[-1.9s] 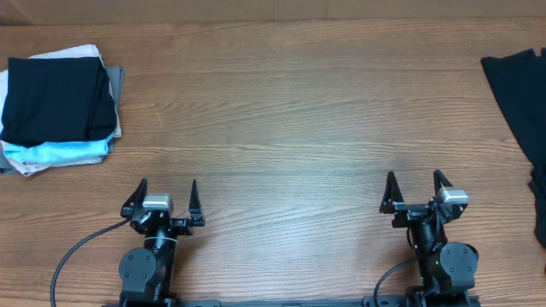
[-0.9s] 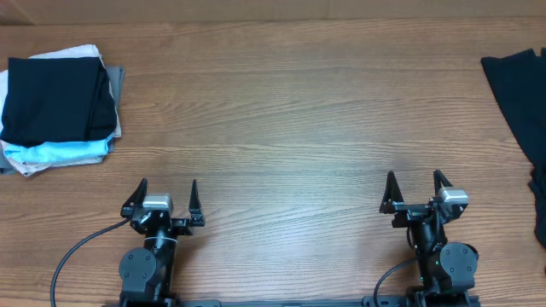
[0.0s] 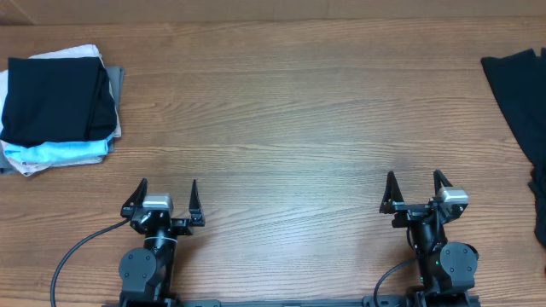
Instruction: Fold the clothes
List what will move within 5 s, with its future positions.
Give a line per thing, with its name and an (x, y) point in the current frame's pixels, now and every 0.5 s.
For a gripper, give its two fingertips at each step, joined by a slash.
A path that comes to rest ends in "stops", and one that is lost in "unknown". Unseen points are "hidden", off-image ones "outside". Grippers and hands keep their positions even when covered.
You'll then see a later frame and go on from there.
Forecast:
robot's right gripper: (388, 175)/(432, 173) (388, 175)/(433, 173) (388, 175)/(433, 173) (388, 175)/(432, 173) (389, 175)/(433, 173) (382, 179)/(423, 176) (420, 171)/(472, 165) (432, 116)/(489, 127) (511, 115)/(530, 125) (527, 150)/(541, 163) (532, 178)/(544, 192)

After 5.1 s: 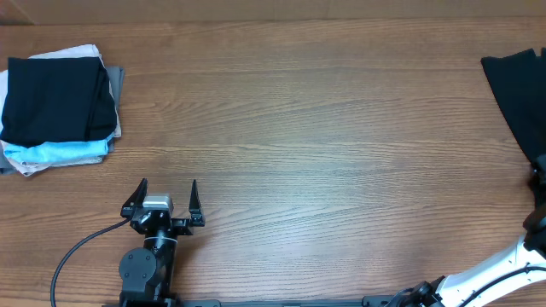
black T-shirt with white logo: (529, 113) (529, 113) (529, 113) (519, 121) (479, 130) (440, 126) stops
robot's right gripper: (534, 175)/outside (529, 179)/(540, 193) (525, 175)/(540, 193) (493, 159)/(502, 168) (351, 122)/(370, 128) (278, 123)/(301, 125) (336, 105)/(348, 107) (340, 119)/(348, 121) (340, 120)/(340, 120) (309, 118)/(309, 118) (317, 120)/(317, 120)

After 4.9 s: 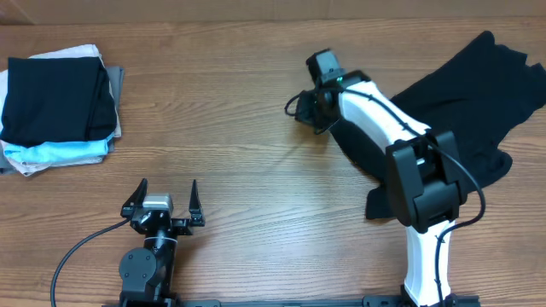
black T-shirt with white logo: (439, 125) (439, 125) (432, 123) (402, 115) (399, 114) (399, 114) (399, 114) (393, 110) (385, 105) stops
robot's right gripper: (307, 123)/(307, 123) (334, 121)/(334, 121) (323, 115)/(324, 115) (258, 100)/(258, 100) (268, 101)/(268, 101) (330, 93)/(330, 93) (326, 106)/(326, 106) (315, 92)/(315, 92) (298, 70)/(301, 71) (338, 55)/(355, 61) (437, 78)/(455, 92)

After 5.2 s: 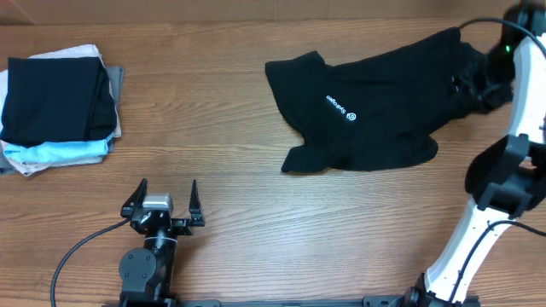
black T-shirt with white logo: (381, 104) (381, 104) (381, 105) (381, 106) (380, 116) (379, 129) stops
robot's right gripper: (446, 106)/(464, 120) (429, 133)/(445, 143) (421, 146)/(422, 147) (412, 164)/(412, 164) (392, 195)/(393, 195) (378, 203)/(392, 208) (444, 137)/(473, 160) (483, 140)/(515, 177) stops

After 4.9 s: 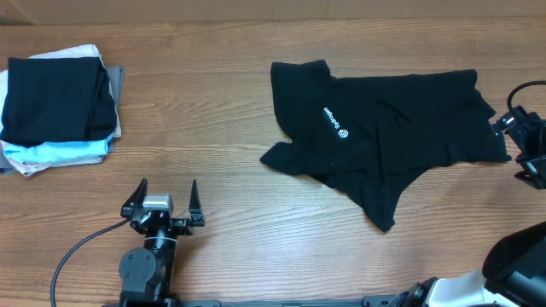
robot's left gripper: (147, 181)/(193, 181) (147, 181)/(193, 181) (141, 180)/(189, 179) (146, 175)/(195, 179) (153, 96)/(207, 113) (243, 23)/(285, 43) (289, 68)/(293, 70) (283, 86)/(283, 86) (267, 71)/(283, 71) (263, 67)/(280, 66) (265, 72)/(282, 71)

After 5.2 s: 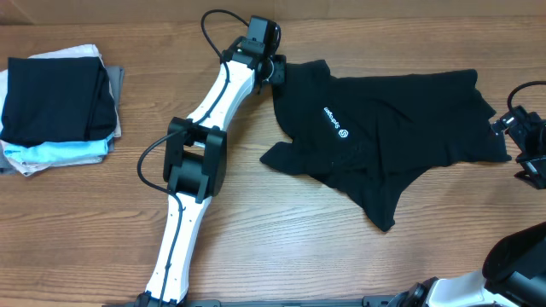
black T-shirt with white logo: (379, 129) (365, 119) (352, 110) (342, 103) (336, 99) stops
robot's left gripper: (271, 72)/(282, 72) (274, 72)/(274, 72) (264, 50)/(264, 50) (210, 39)/(233, 37) (236, 33)/(276, 34) (289, 119)/(327, 133) (317, 160)/(347, 173) (325, 180)/(354, 189) (330, 180)/(357, 191) (333, 171)/(356, 191) (334, 168)/(355, 186)

